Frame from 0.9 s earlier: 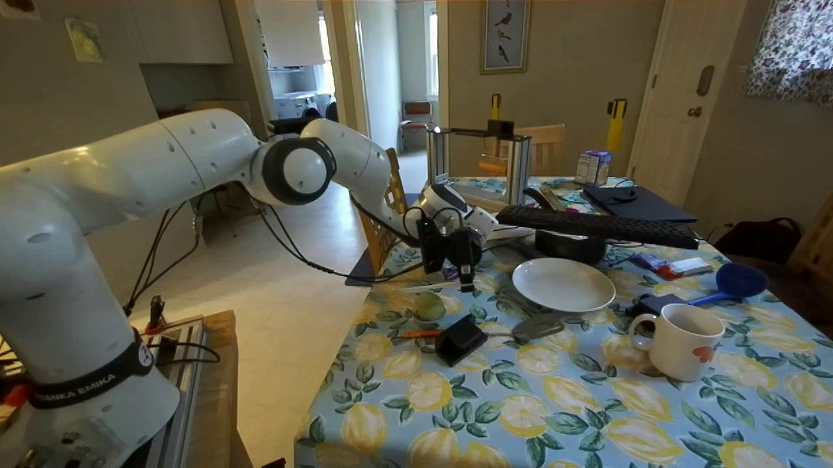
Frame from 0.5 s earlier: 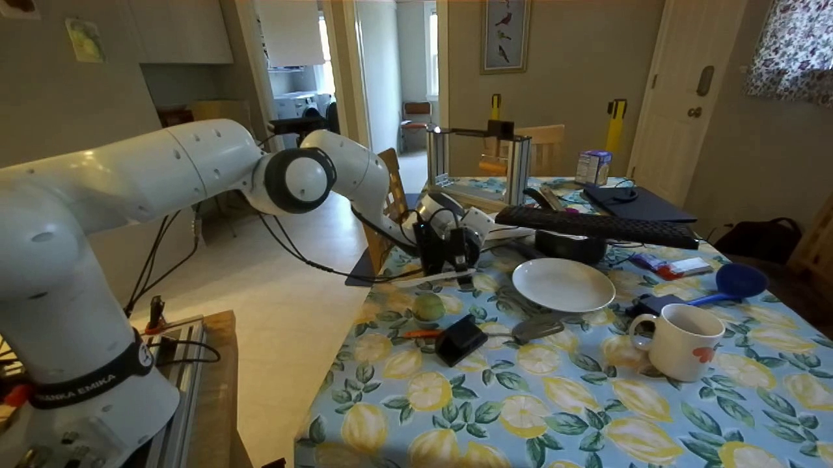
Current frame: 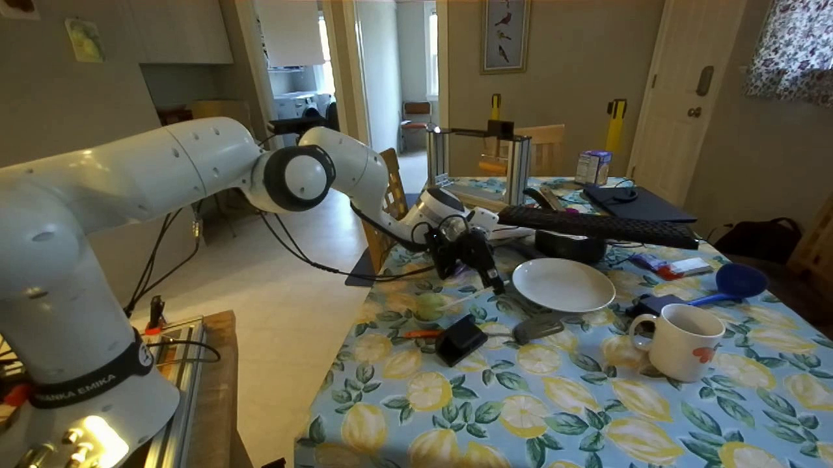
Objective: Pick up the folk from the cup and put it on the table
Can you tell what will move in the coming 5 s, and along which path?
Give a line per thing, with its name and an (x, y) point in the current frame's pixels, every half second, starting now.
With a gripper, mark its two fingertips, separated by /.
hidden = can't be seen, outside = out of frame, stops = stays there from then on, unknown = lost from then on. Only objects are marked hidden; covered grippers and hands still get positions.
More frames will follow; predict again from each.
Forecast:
white plastic fork: (466, 299) (476, 290) (463, 273) (448, 276) (438, 282) (430, 289) (426, 293) (431, 294) (442, 292) (445, 286) (449, 285)
gripper: (499, 284)/(501, 289) (505, 277)/(506, 281) (490, 261)/(491, 265) (479, 260)/(480, 265) (469, 281)/(469, 286) (464, 286)/(464, 291) (458, 285)/(458, 289) (468, 292)/(468, 297) (483, 286)/(482, 292) (479, 279)/(480, 284) (471, 278)/(472, 284)

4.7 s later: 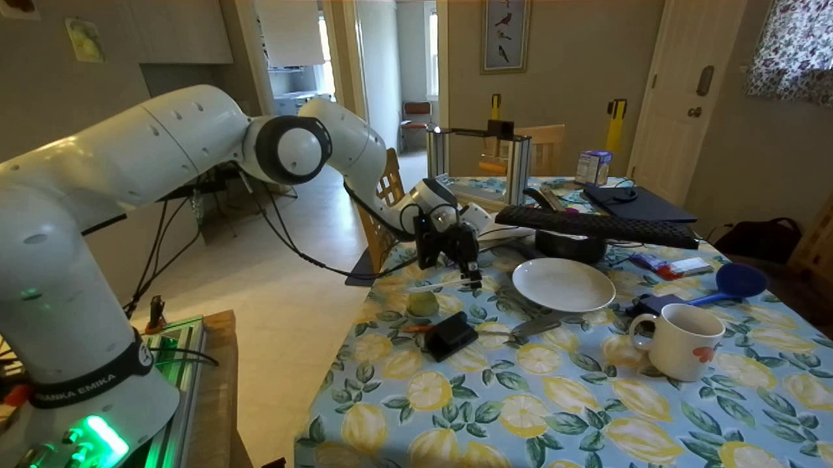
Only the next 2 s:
white plastic fork: (445, 286) (450, 284) (459, 285) (474, 293) (478, 298)
green ball: (423, 304) (430, 295) (438, 286) (445, 278) (445, 278)
black rectangular box: (450, 335) (449, 328) (448, 319) (450, 311) (450, 311)
gripper: (477, 278)/(478, 284) (471, 279)/(472, 284) (491, 272)/(491, 275) (495, 269)/(494, 271) (490, 255)/(487, 261)

